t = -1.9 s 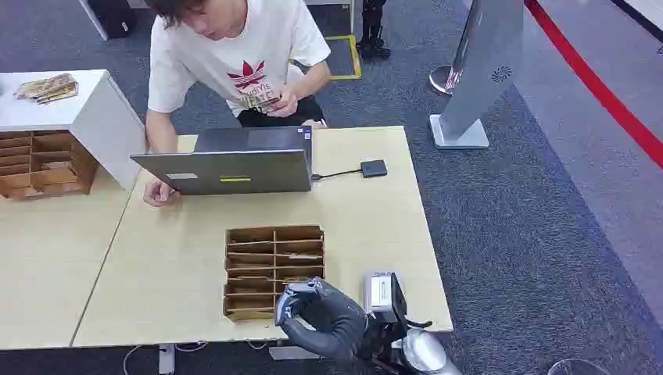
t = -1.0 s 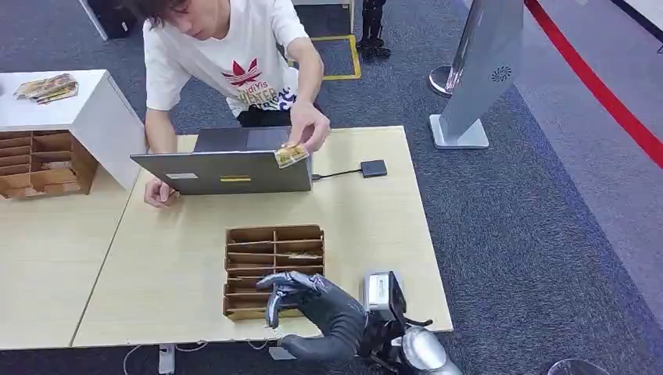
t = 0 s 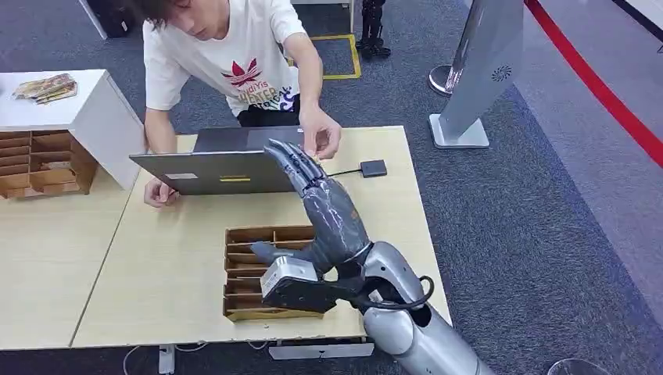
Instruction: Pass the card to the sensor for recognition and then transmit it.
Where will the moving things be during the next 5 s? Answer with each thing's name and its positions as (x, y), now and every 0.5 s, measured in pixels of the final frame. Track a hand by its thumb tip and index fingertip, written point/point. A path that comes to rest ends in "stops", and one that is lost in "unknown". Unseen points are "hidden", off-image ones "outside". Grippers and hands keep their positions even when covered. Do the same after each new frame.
yellow printed card: hidden hidden (273, 172) (266, 186) (266, 188) (264, 212) (299, 223) (348, 253) (377, 275) (381, 283) (378, 284)
robot hand: (253, 247)/(266, 148) (258, 216)/(255, 131) (259, 212)/(242, 138) (264, 194)/(254, 185) (265, 195)/(256, 185) (266, 210)/(262, 197) (302, 219)/(298, 207) (347, 251)/(344, 240) (375, 275)/(370, 262) (379, 284)/(375, 271) (375, 289)/(371, 276)
human hand on the right: (310, 154)/(319, 156) (308, 143)/(325, 147) (280, 145)/(302, 150) (273, 162)/(295, 164) (307, 154)/(319, 162) (308, 130)/(318, 134) (306, 124)/(316, 127) stops

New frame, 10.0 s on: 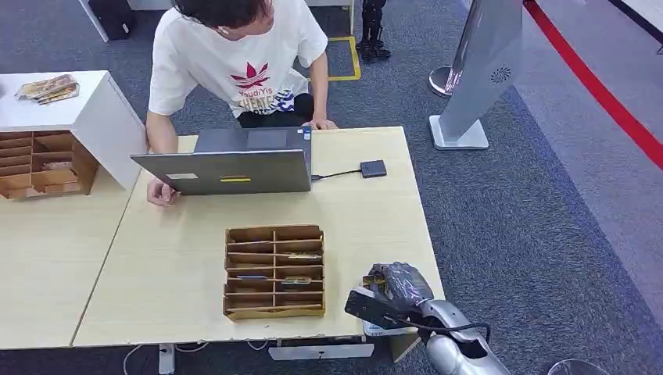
yellow printed card: (378, 284) (378, 284) (378, 284) (382, 279) (380, 247) (339, 200) (287, 161) (290, 103) (297, 107) hidden (333, 153)
robot hand: (375, 288)/(371, 274) (375, 288)/(371, 274) (375, 288)/(371, 274) (378, 280)/(375, 267) (384, 247)/(381, 236) (347, 199)/(344, 187) (288, 157)/(286, 144) (288, 102)/(284, 86) (290, 110)/(285, 96) (281, 152)/(274, 95) (263, 223)/(265, 170)
human hand on the right: (305, 124)/(315, 128) (305, 124)/(315, 128) (305, 124)/(315, 128) (305, 124)/(315, 128) (304, 124)/(314, 127) (297, 112)/(306, 118) (289, 98)/(294, 108) (302, 91)/(306, 101) (300, 101)/(311, 106) (329, 140)/(340, 148) (333, 145)/(342, 151)

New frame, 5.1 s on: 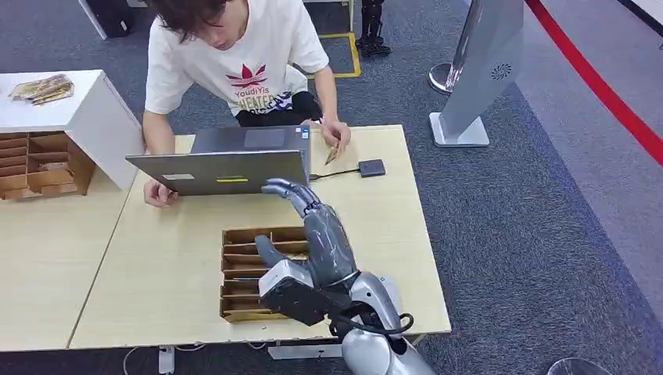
yellow printed card: (304, 257) hidden hidden hidden hidden hidden hidden hidden hidden hidden (304, 221)
robot hand: (259, 238)/(263, 189) (270, 262)/(267, 227) (277, 268)/(274, 255) (280, 273)/(277, 254) (283, 274)/(279, 250) (286, 273)/(281, 255) (292, 269)/(288, 257) (296, 265)/(293, 253) (300, 260)/(297, 250) (300, 259)/(297, 249) (305, 230)/(300, 221)

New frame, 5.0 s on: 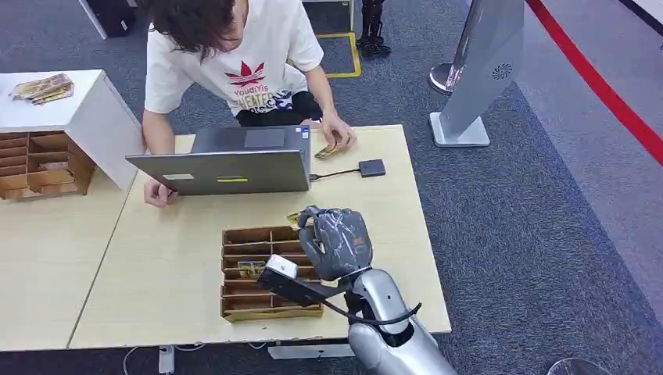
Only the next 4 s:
yellow printed card: (304, 221) (308, 202) (308, 187) (304, 159) (302, 153) (301, 142) hidden hidden (350, 150)
robot hand: (305, 230)/(300, 221) (315, 214)/(314, 204) (318, 201)/(318, 192) (311, 171)/(311, 162) (307, 164)/(307, 156) (305, 149)/(304, 139) (305, 125)/(302, 114) (287, 140)/(280, 102) (275, 155)/(263, 97)
human hand on the right: (331, 145)/(341, 148) (329, 147)/(341, 149) (332, 144)/(342, 146) (326, 142)/(338, 146) (317, 133)/(336, 140) (311, 116)/(329, 125) (308, 103)/(319, 111) (323, 121)/(335, 133) (335, 137)/(348, 151)

